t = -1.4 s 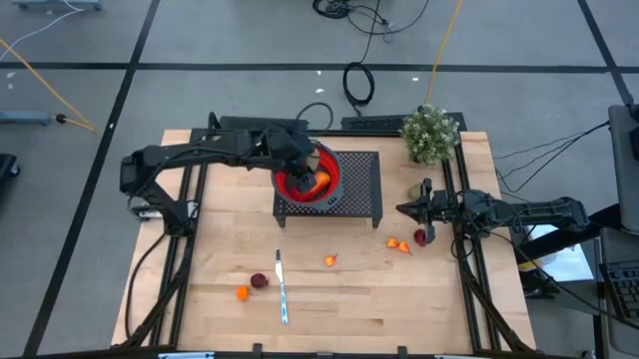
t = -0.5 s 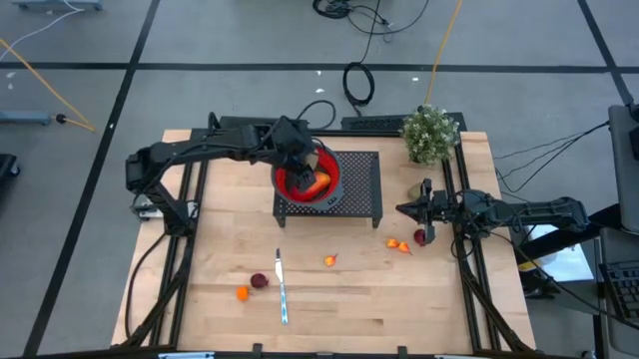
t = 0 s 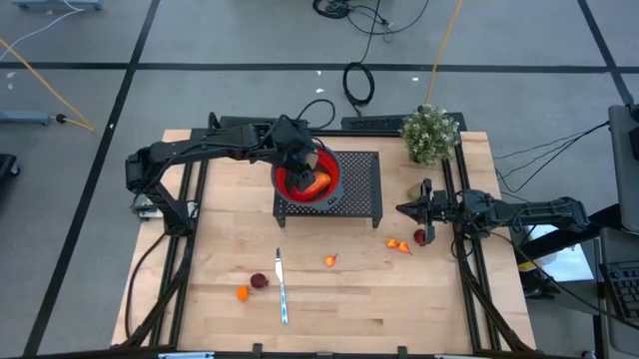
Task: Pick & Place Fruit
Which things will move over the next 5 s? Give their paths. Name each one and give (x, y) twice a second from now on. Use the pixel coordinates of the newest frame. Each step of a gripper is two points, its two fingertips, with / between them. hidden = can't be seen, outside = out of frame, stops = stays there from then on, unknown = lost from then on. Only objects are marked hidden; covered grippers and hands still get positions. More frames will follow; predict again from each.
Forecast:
robot's left gripper: (305, 159)/(312, 171) (304, 157)/(312, 172) (304, 147)/(312, 159) (296, 151)/(298, 157) (298, 158)/(298, 159) (300, 169)/(300, 169) (273, 177)/(273, 177) (254, 181)/(254, 181) (250, 189)/(250, 190) (252, 194)/(252, 195) (253, 195)/(253, 196)
robot's right gripper: (395, 209)/(395, 209) (395, 209)/(395, 209) (395, 209)/(395, 209) (395, 209)/(395, 209) (395, 209)/(395, 209) (396, 206)/(396, 206) (401, 200)/(401, 200) (402, 190)/(402, 190) (403, 186)/(403, 186) (400, 190)/(400, 190) (406, 199)/(406, 199)

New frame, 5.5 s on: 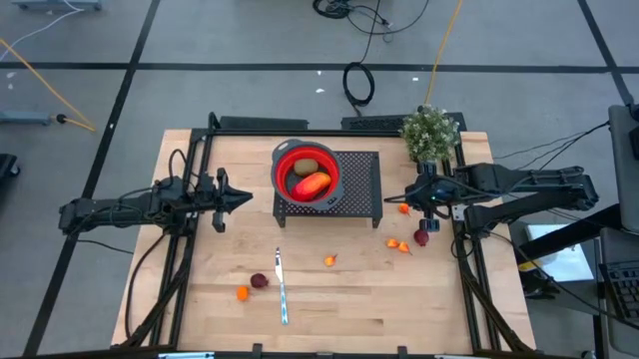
robot's right gripper: (408, 199)/(408, 199) (408, 200)/(408, 198) (408, 204)/(408, 194) (416, 208)/(414, 191) (424, 201)/(419, 182) (421, 201)/(415, 183) (422, 201)/(415, 184) (422, 202)/(415, 185) (423, 199)/(418, 181) (422, 197)/(418, 182) (426, 186)/(423, 174)

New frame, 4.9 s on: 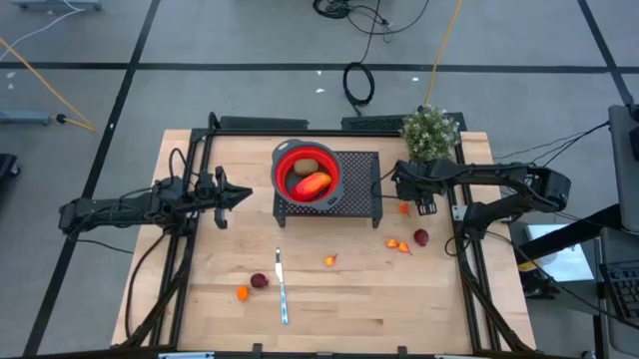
greenish-brown kiwi: hidden (416, 188) hidden (403, 153) (403, 145) (402, 135) (401, 128) (400, 137) (396, 153) (391, 152) (366, 151)
robot's right gripper: (423, 192)/(420, 179) (426, 180)/(425, 168) (415, 190)/(418, 178) (401, 167)/(409, 157) (394, 137)/(401, 129) (403, 122)/(404, 121) (403, 126)/(397, 131) (400, 134)/(393, 139) (397, 159)/(392, 147) (393, 153)/(390, 142) (366, 152)/(363, 142)

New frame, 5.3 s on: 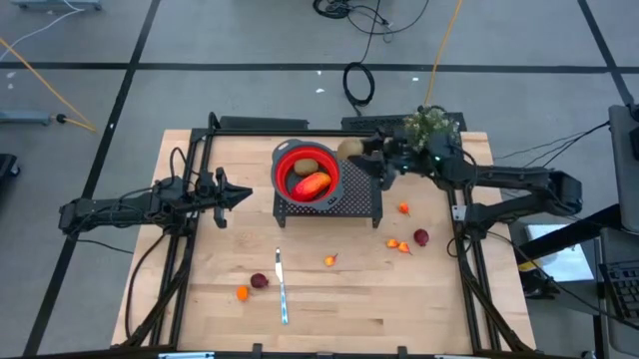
greenish-brown kiwi: (350, 150) (324, 158) (315, 163) stops
robot's right gripper: (347, 155)/(347, 143) (321, 164)/(323, 152) (312, 171)/(315, 157) (316, 173)/(319, 158) (313, 171)/(317, 156) (314, 172)/(317, 157) (314, 174)/(319, 156) (314, 173)/(319, 154) (331, 181)/(333, 167) (356, 183)/(356, 182) (381, 200)/(381, 200)

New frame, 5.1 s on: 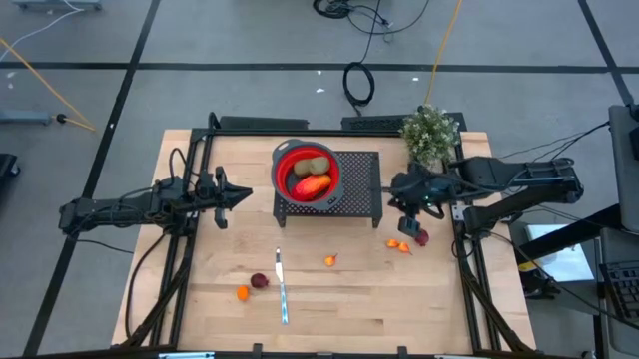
robot's right gripper: (391, 203)/(391, 203) (428, 205)/(428, 205) (430, 208)/(434, 204) (423, 217)/(432, 207) (419, 215)/(429, 204) (405, 211)/(415, 200) (398, 209)/(407, 199) (398, 212)/(408, 202) stops

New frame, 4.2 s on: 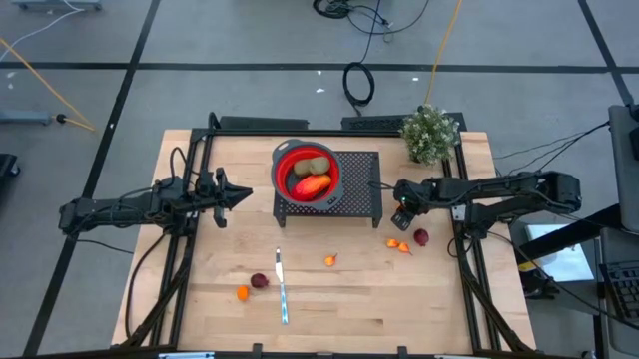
small orange pepper: (403, 207) (404, 201) (404, 194) (403, 185) (394, 165) (383, 150) (363, 154) (342, 155) (323, 166) (329, 155) (331, 153)
robot's left gripper: (253, 190)/(253, 191) (253, 190)/(253, 191) (251, 188)/(251, 189) (248, 180)/(248, 181) (245, 172)/(245, 173) (244, 168)/(243, 173) (242, 160)/(238, 168) (258, 154)/(259, 164) (281, 152)/(283, 164) (305, 152)/(311, 167) (322, 143)/(332, 160)
robot's right gripper: (399, 211)/(405, 205) (400, 209)/(404, 206) (402, 206)/(406, 202) (403, 184)/(406, 181) (394, 155)/(397, 151) (377, 152)/(379, 147) (359, 156)/(361, 150) (338, 158)/(340, 150) (320, 168)/(322, 160) (327, 154)/(330, 147) (330, 152)/(332, 145)

